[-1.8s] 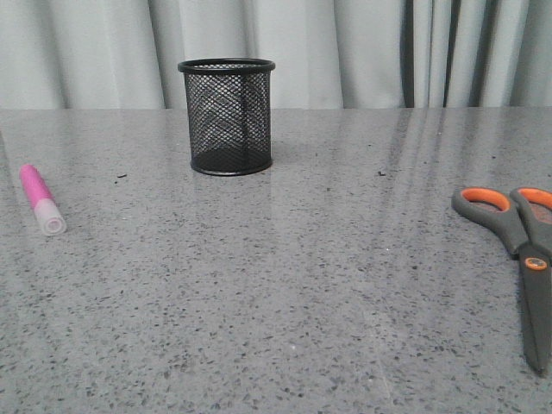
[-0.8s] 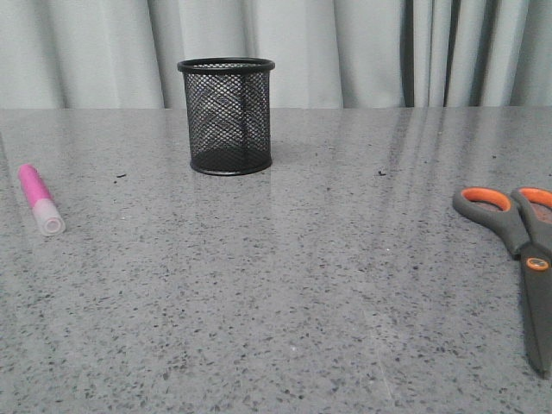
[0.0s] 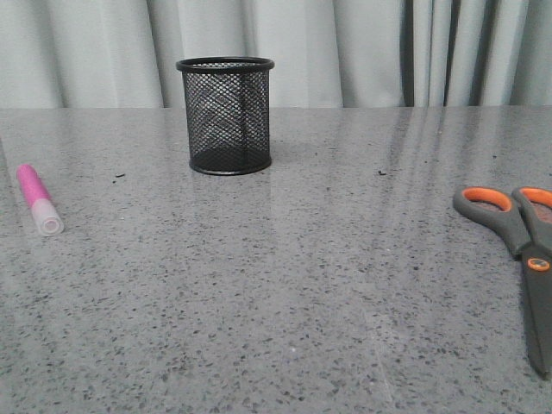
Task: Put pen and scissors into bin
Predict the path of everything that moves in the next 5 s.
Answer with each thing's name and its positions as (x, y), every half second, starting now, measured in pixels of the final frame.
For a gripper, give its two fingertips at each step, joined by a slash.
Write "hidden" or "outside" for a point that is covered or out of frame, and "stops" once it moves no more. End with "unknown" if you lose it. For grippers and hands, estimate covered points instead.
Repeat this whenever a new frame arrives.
pink pen: (41, 199) (41, 199) (41, 199) (40, 198) hidden hidden hidden (229, 101) stops
grey and orange scissors: (526, 248) (526, 248) (526, 248) (526, 248) (526, 248) (526, 248) (526, 248) (526, 248) (525, 247) (492, 208) (377, 76)
left gripper: outside outside (56, 168)/(1, 189) (71, 173)/(47, 179) outside outside outside outside outside outside outside
right gripper: outside outside outside outside outside outside outside outside (498, 238)/(550, 236) (471, 213)/(520, 208) (366, 69)/(395, 67)

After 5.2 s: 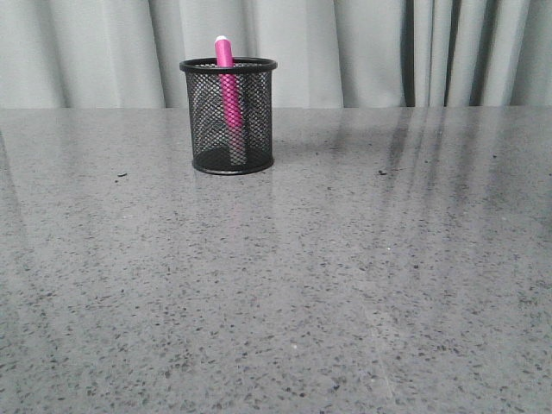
pink pen: (229, 101) (229, 101) (240, 101) stops
grey and orange scissors: hidden (222, 36) (219, 64) stops
right gripper: outside (210, 31)/(228, 33) (191, 46)/(237, 47) outside outside outside outside outside outside outside outside

